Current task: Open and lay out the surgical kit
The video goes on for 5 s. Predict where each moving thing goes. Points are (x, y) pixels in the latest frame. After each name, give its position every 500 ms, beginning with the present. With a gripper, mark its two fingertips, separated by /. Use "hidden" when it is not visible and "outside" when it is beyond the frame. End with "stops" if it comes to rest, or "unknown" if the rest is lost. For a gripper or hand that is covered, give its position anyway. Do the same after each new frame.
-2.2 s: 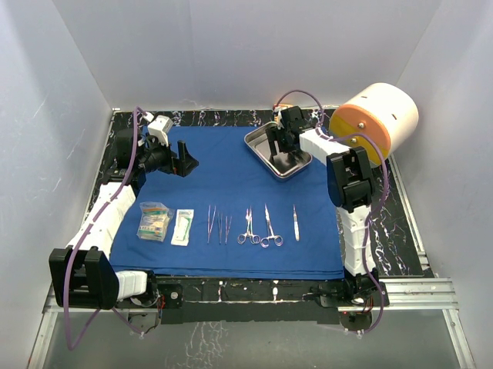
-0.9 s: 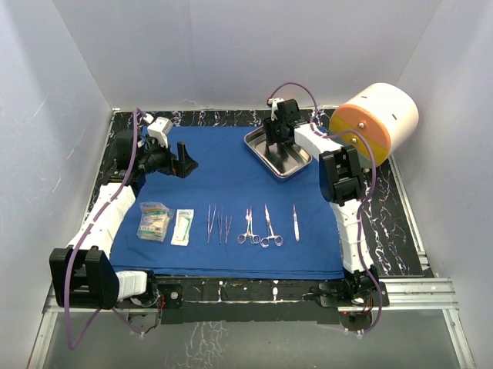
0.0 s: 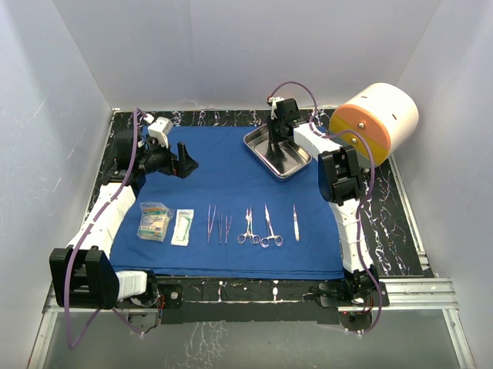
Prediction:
robot's right gripper: (270, 141)/(274, 140) (270, 141)/(274, 140) (269, 143)/(272, 142) (264, 144)/(269, 144) (259, 146)/(269, 142) (258, 146)/(267, 142) (256, 145)/(266, 139) (254, 146)/(265, 137) (253, 148)/(262, 139) (254, 143)/(261, 137) (258, 139)/(262, 135)

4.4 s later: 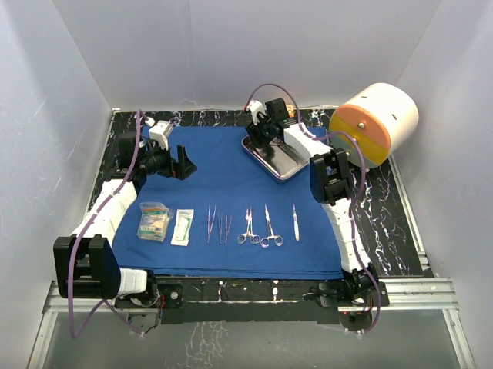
metal scalpel handle: (287, 154) (284, 151) (282, 148) (279, 146) (277, 145) (271, 144) (265, 145) (266, 145) (267, 145) stops
robot's right gripper: (253, 145)/(261, 137) (257, 139)/(262, 136) (261, 137)/(266, 134) (264, 135)/(265, 134) (264, 134)/(265, 134) (266, 129)/(267, 129) (274, 123)/(276, 123) (268, 136)/(274, 134) (263, 139)/(271, 136) (263, 136)/(270, 134) (267, 134)/(269, 134)

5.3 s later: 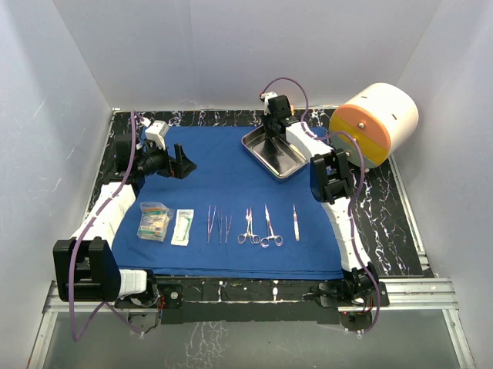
robot's right gripper: (267, 134)/(269, 133) (265, 135)/(267, 134) (264, 128)/(265, 127) (262, 130)/(263, 129) (259, 136)/(260, 135) stops

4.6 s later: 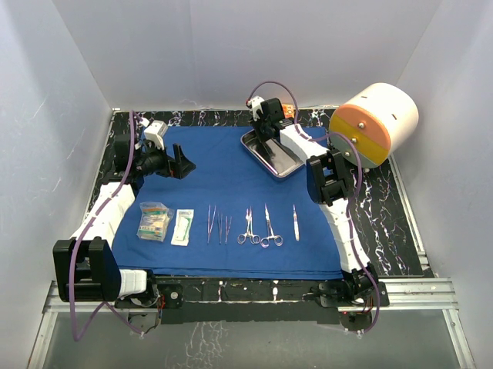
metal scalpel handle: (265, 148) (266, 147) (268, 146) (272, 144) (281, 145) (297, 169) (304, 204) (305, 221) (303, 224) stops
robot's right gripper: (259, 139)/(262, 138) (260, 138)/(261, 137) (260, 137)/(262, 136) (262, 131)/(263, 130) (268, 134)/(269, 133) (288, 147)/(289, 146) (301, 194)/(303, 194) (300, 201)/(302, 201) (301, 204)/(303, 204) stops

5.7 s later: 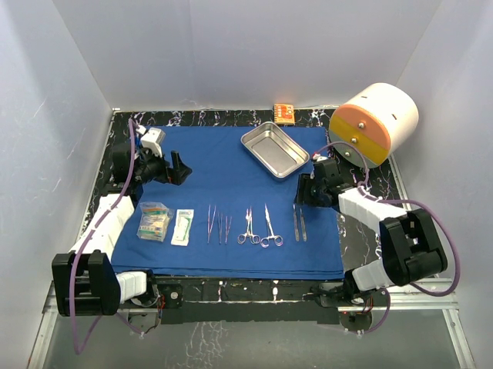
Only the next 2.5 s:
robot's left gripper: (169, 163)/(191, 169) (150, 149)/(176, 151) (129, 128)/(160, 131) (124, 130)/(155, 130) (120, 133)/(152, 133) (121, 133)/(152, 133)
robot's right gripper: (296, 201)/(309, 202) (288, 152)/(315, 148) (293, 128)/(321, 121) (305, 128)/(336, 120) (309, 123)/(341, 115) (307, 124)/(338, 116)

